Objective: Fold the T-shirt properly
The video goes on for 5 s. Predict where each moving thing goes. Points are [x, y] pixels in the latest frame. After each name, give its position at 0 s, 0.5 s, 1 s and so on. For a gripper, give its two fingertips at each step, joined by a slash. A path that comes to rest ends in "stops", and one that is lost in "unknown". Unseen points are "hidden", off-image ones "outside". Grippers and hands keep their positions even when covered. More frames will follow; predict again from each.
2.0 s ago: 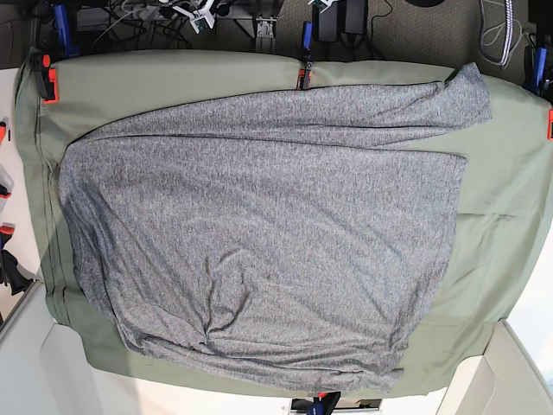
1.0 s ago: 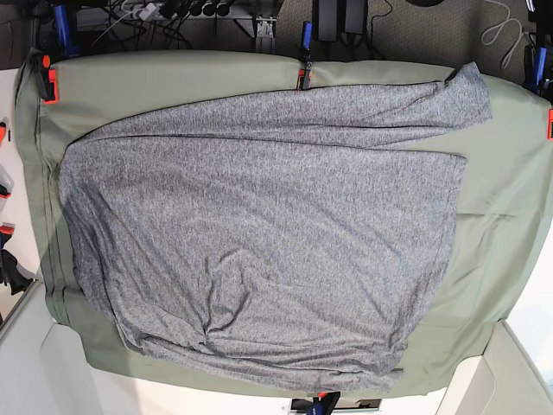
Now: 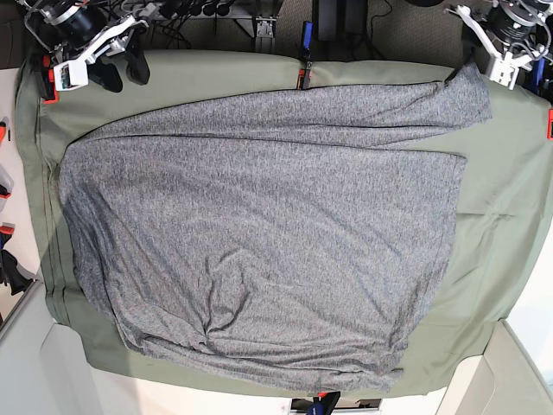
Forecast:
grey long-sleeved T-shirt: [264, 232] [264, 232] [264, 232] [264, 232] [264, 233] [264, 233] [264, 233] [264, 232] [263, 235] [261, 248] [254, 253]
robot's left gripper: [488, 74]/[463, 63] [511, 101]/[485, 98] [492, 103]/[470, 104] [477, 111]/[454, 111] [476, 111]/[458, 110] [470, 109]/[465, 109] [466, 107]/[461, 107] [476, 108]/[471, 108] [500, 132]/[496, 132] [495, 189]/[491, 188] [457, 220]/[449, 218]
robot's right gripper: [134, 82]/[112, 88] [130, 121]/[107, 125] [129, 121]/[107, 124] [114, 134]/[91, 132] [108, 142]/[86, 138] [113, 136]/[90, 131] [114, 142]/[92, 136] [98, 138]/[97, 138] [83, 146]/[82, 146] [75, 174]/[74, 174] [69, 183]/[68, 183]

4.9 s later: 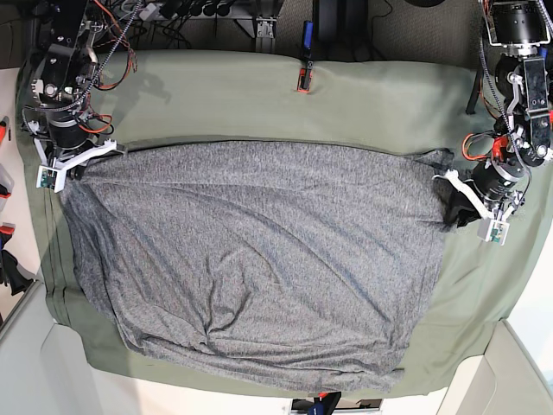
grey long-sleeved T-shirt: [254, 253] [254, 254] [254, 254] [254, 254] [254, 254] [254, 254] [254, 253] [255, 253] [251, 269] [251, 279] [251, 282]
robot's left gripper: [456, 222]/[448, 220] [457, 200]/[437, 198] [464, 178]/[443, 166] [469, 162]/[448, 159] [449, 162]/[429, 161] [451, 162]/[430, 162] [447, 166]/[446, 166] [461, 187]/[459, 187] [476, 222]/[474, 221] [446, 257]/[445, 257] [449, 253]/[431, 253]
robot's right gripper: [69, 184]/[68, 183] [70, 183]/[69, 183] [78, 186]/[69, 183] [85, 189]/[64, 181] [85, 184]/[62, 176] [79, 184]/[54, 176] [62, 177]/[61, 177] [61, 177]/[61, 177] [55, 213]/[55, 213] [57, 242]/[57, 242] [79, 252]/[53, 242]

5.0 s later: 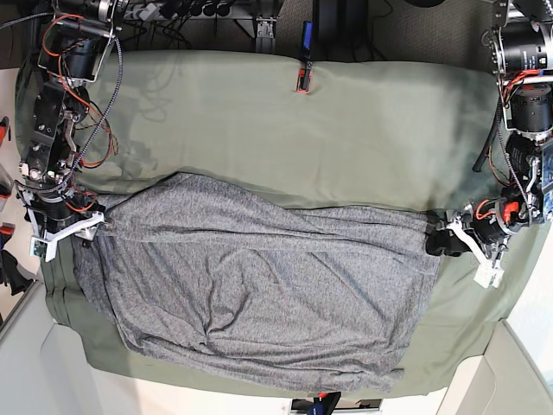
grey long-sleeved T-shirt: [251, 282] [251, 282] [251, 282] [251, 282] [258, 287] [266, 286] [280, 250] [286, 222] [277, 213] stops
robot's left gripper: [449, 253]/[431, 253] [474, 220]/[462, 222] [452, 208]/[437, 210] [439, 230]/[422, 234] [432, 238]/[431, 238] [498, 253]/[497, 253] [537, 203]/[535, 203] [527, 166]/[526, 165] [493, 151]/[486, 149] [525, 192]/[515, 191] [486, 267]/[467, 262]
robot's right gripper: [79, 252]/[53, 242] [57, 206]/[34, 191] [64, 208]/[44, 191] [70, 214]/[50, 196] [85, 220]/[83, 219] [76, 227]/[75, 226] [78, 182]/[76, 181] [60, 147]/[58, 146] [71, 142]/[62, 139] [53, 179]/[34, 170] [54, 259]/[38, 247]

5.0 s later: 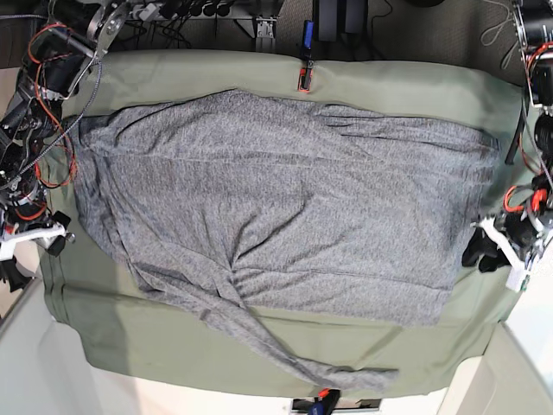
grey long-sleeved T-shirt: [275, 211] [275, 211] [275, 211] [275, 211] [275, 211] [275, 210] [275, 210] [276, 210] [278, 209] [285, 203] [285, 191]
robot's left gripper: [486, 267]/[467, 262] [477, 286]/[460, 291] [449, 275]/[432, 280] [434, 277]/[432, 277] [452, 289]/[450, 290] [451, 278]/[449, 279] [451, 277]/[449, 277] [457, 277]/[455, 278] [469, 288]/[467, 288] [477, 274]/[475, 274] [492, 234]/[490, 233]
robot's right gripper: [54, 259]/[38, 247] [97, 244]/[80, 236] [99, 244]/[82, 236] [98, 241]/[97, 241] [81, 251]/[76, 249] [84, 248]/[70, 242] [106, 240]/[89, 235] [98, 252]/[90, 251] [95, 246]/[94, 246] [85, 211]/[84, 211] [65, 187]/[64, 187]

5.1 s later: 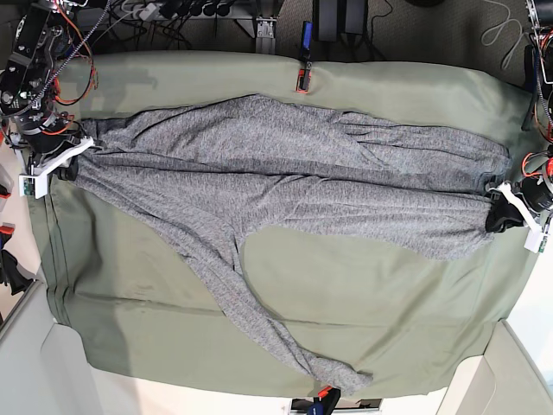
grey long-sleeved T-shirt: [285, 188] [283, 187] [283, 187] [283, 187] [285, 184] [285, 181] [285, 181] [286, 179] [289, 174] stops
robot's left gripper: [493, 230]/[491, 230] [488, 225]/[476, 222] [487, 229]/[475, 226] [485, 225]/[474, 222] [484, 227]/[473, 225] [478, 241]/[467, 238] [470, 234]/[459, 231] [470, 234]/[459, 231] [469, 235]/[459, 232] [476, 259]/[459, 253] [354, 281]/[332, 268]
robot's right gripper: [64, 187]/[62, 187] [81, 198]/[56, 193] [172, 290]/[143, 289] [228, 269]/[203, 273] [211, 266]/[209, 266] [240, 230]/[203, 237] [255, 270]/[220, 274] [246, 262]/[245, 262] [308, 222]/[307, 223] [323, 206]/[289, 221] [202, 227]/[163, 234]

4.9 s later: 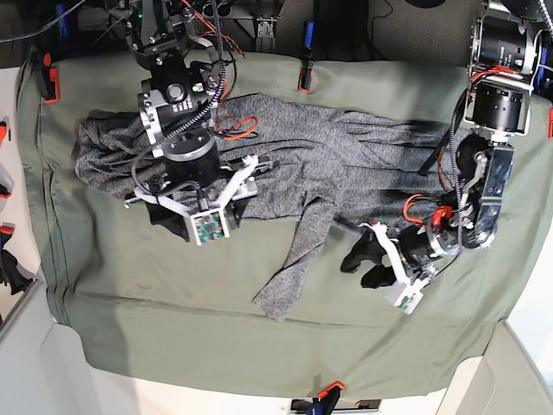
robot's left gripper: [372, 284]/[351, 270] [313, 273]/[292, 263] [296, 265]/[284, 256] [319, 292]/[317, 291] [424, 236]/[422, 235] [475, 211]/[451, 206] [528, 184]/[511, 191] [512, 170]/[501, 180] [483, 190]/[470, 198] [469, 195]/[458, 203] [466, 198]/[454, 206]
robot's right gripper: [225, 241]/[186, 250] [120, 189]/[86, 188] [113, 191]/[80, 187] [112, 195]/[79, 190] [111, 196]/[78, 191] [111, 196]/[78, 191] [112, 197]/[79, 192] [115, 195]/[82, 191] stops

